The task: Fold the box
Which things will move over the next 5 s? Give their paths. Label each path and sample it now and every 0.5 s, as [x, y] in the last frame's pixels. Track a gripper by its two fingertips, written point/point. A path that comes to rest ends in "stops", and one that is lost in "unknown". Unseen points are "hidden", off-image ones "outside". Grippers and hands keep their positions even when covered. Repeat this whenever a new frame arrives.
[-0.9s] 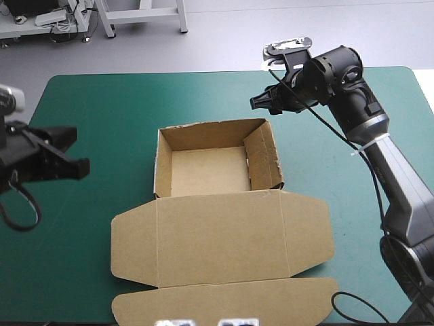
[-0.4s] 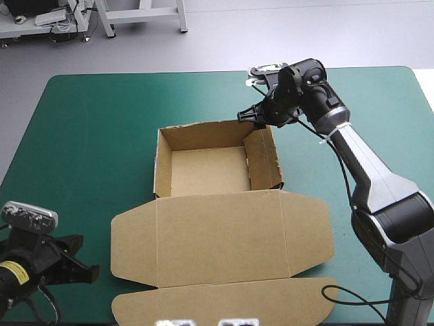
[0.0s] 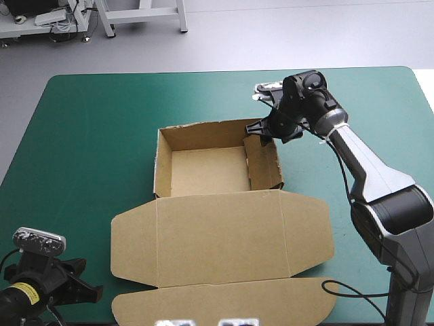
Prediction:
brown cardboard box with flaps: [222, 228] [222, 228] [246, 222] [302, 198] [349, 199] [371, 200] stops
left gripper: [83, 260]/[85, 267] [84, 259]/[85, 266] [84, 259]/[85, 266] [84, 259]/[85, 266] [83, 263]/[84, 270] [82, 265]/[83, 271] [72, 259]/[74, 265] [71, 251]/[73, 258] [80, 252]/[82, 259] [85, 253]/[86, 260] [87, 255]/[89, 262]
right gripper: [262, 145]/[269, 143] [266, 168]/[273, 166] [283, 161]/[289, 159] [339, 139]/[345, 137] outside outside outside [391, 156]/[398, 156] [372, 200]/[373, 205] [363, 258]/[367, 257] [361, 264]/[366, 263]

